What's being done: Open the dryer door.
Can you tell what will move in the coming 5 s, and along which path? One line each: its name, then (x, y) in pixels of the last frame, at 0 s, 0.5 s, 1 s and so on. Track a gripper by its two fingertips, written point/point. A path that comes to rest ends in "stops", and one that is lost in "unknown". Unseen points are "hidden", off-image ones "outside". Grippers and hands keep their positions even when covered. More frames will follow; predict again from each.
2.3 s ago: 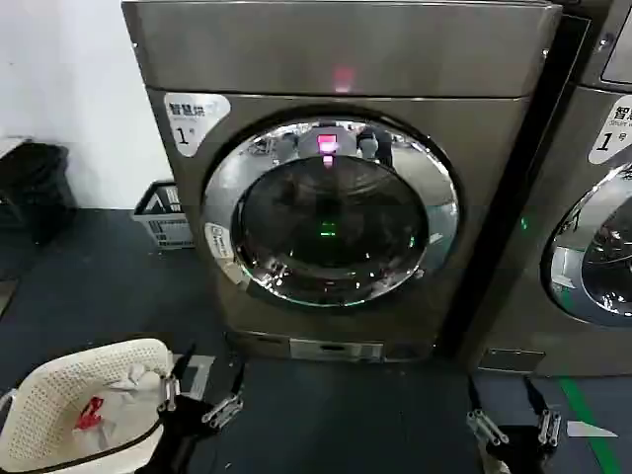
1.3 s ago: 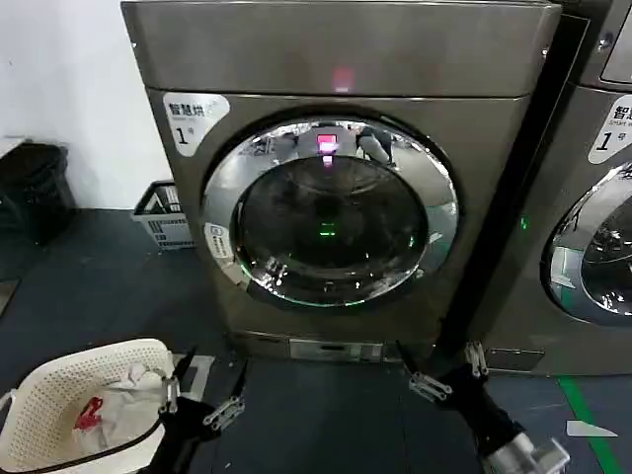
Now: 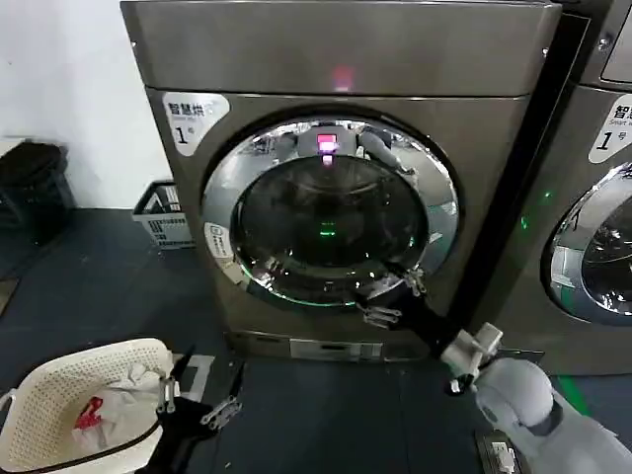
round chrome-rimmed glass dryer door: (331, 212) (331, 212) (331, 212) (331, 212) (331, 212) (331, 212) (331, 212) (331, 212) (330, 214) (328, 224) (326, 238)
left gripper: (195, 345)/(244, 362) (195, 345)/(244, 363) (195, 346)/(245, 363) (195, 346)/(244, 362) (193, 344)/(243, 359) (192, 344)/(243, 357) (193, 342)/(243, 357) (189, 339)/(239, 355) (180, 335)/(230, 349) (159, 325)/(210, 335) (120, 296)/(171, 308)
right gripper: (348, 288)/(384, 262) (318, 284)/(354, 256) (287, 279)/(324, 250) (257, 277)/(290, 248) (240, 272)/(269, 244) (230, 267)/(256, 240) (217, 264)/(244, 236) (211, 271)/(239, 239) (209, 287)/(236, 248) (208, 314)/(233, 266) (220, 348)/(239, 292)

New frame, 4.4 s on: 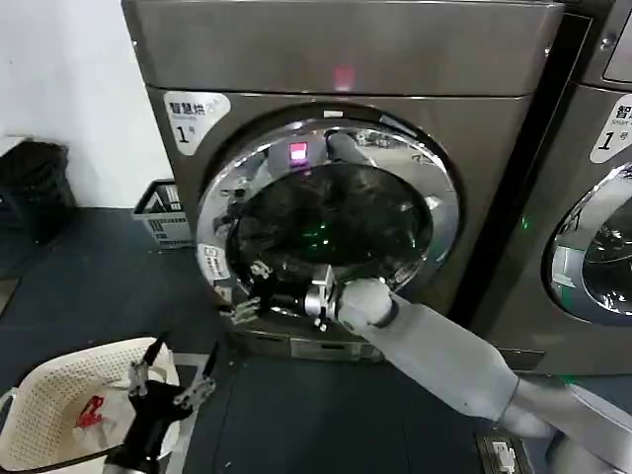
round chrome-rimmed glass dryer door: (328, 221) (326, 235) (326, 250) (333, 273) (345, 293) (368, 302) (462, 336) (549, 338) (580, 318) (592, 274) (590, 291)
left gripper: (167, 331)/(217, 341) (128, 302)/(179, 314) (111, 274)/(160, 291) (184, 257)/(221, 286) (257, 254)/(285, 296) (328, 257)/(354, 304) (397, 269)/(419, 319) (451, 280)/(466, 339) (484, 272)/(498, 340) (502, 259)/(523, 322) (494, 280)/(516, 339)
right gripper: (205, 307)/(232, 261) (217, 341)/(238, 287) (231, 378)/(246, 315) (263, 417)/(272, 343) (350, 411)/(352, 340) (425, 387)/(460, 329) outside outside outside outside outside

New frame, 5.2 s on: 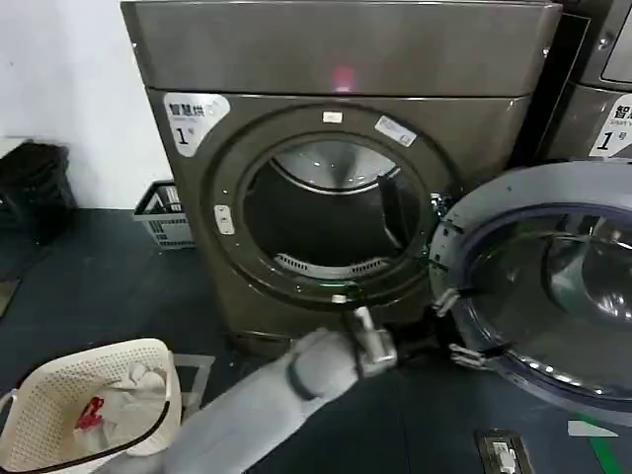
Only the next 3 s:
left gripper: (488, 290)/(513, 344) (352, 281)/(382, 324) (196, 320)/(236, 344) (113, 360)/(150, 370) (90, 391)/(120, 393) (87, 394)/(115, 392) (87, 397)/(116, 394)

